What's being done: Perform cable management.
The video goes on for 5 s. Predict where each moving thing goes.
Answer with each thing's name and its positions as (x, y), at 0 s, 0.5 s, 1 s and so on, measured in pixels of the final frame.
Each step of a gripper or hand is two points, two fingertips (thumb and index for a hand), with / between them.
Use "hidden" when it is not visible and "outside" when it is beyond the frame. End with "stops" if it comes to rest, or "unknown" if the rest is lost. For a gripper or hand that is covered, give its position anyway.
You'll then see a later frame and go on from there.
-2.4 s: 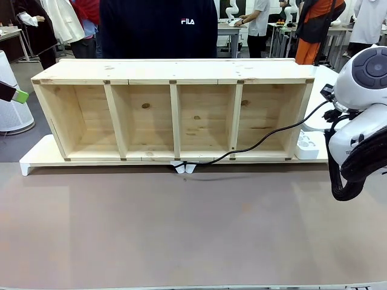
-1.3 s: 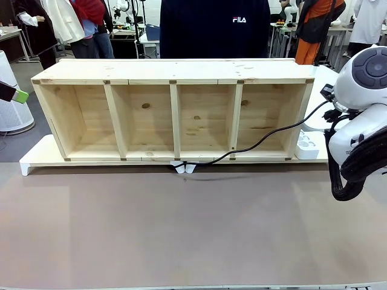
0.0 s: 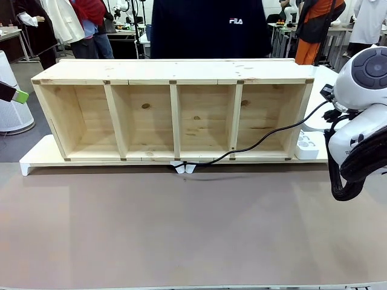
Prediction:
black power cable: (259, 143) (259, 143) (259, 143) (259, 143) (259, 143) (263, 151) (267, 150) (268, 143) (272, 140) (272, 140) (272, 151)
human hand: outside outside (311, 119)/(322, 120) (312, 118)/(322, 118) (313, 118)/(321, 115) (327, 116)/(334, 117) (340, 111)/(351, 111) (357, 99)/(365, 103) (370, 98)/(379, 101) (373, 98)/(381, 101) (369, 95)/(378, 98)
robot's right gripper: (344, 110)/(339, 107) (344, 110)/(339, 107) (344, 110)/(339, 107) (350, 113)/(335, 104) (357, 114)/(336, 101) (362, 113)/(334, 96) stops

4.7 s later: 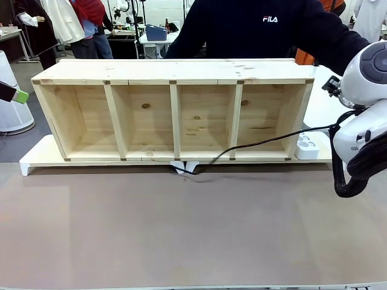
black power cable: (272, 140) (272, 158) (272, 153) (278, 156) (286, 176) (284, 174) (281, 172) (282, 172) (288, 172) stops
human hand: (373, 98)/(381, 101) (367, 93)/(375, 96) (365, 89)/(373, 92) (355, 82)/(362, 86) (336, 78)/(341, 83) (325, 85)/(326, 92) (313, 92)/(311, 101) (307, 108)/(307, 114) (302, 122)/(304, 127) (301, 125)/(302, 130) (300, 125)/(302, 129)

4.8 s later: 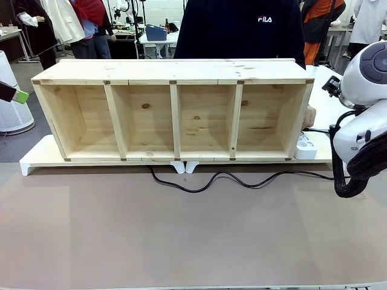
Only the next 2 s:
human hand: (300, 125)/(302, 129) (301, 125)/(303, 130) (303, 126)/(304, 132) (302, 116)/(305, 121) (302, 108)/(305, 112)

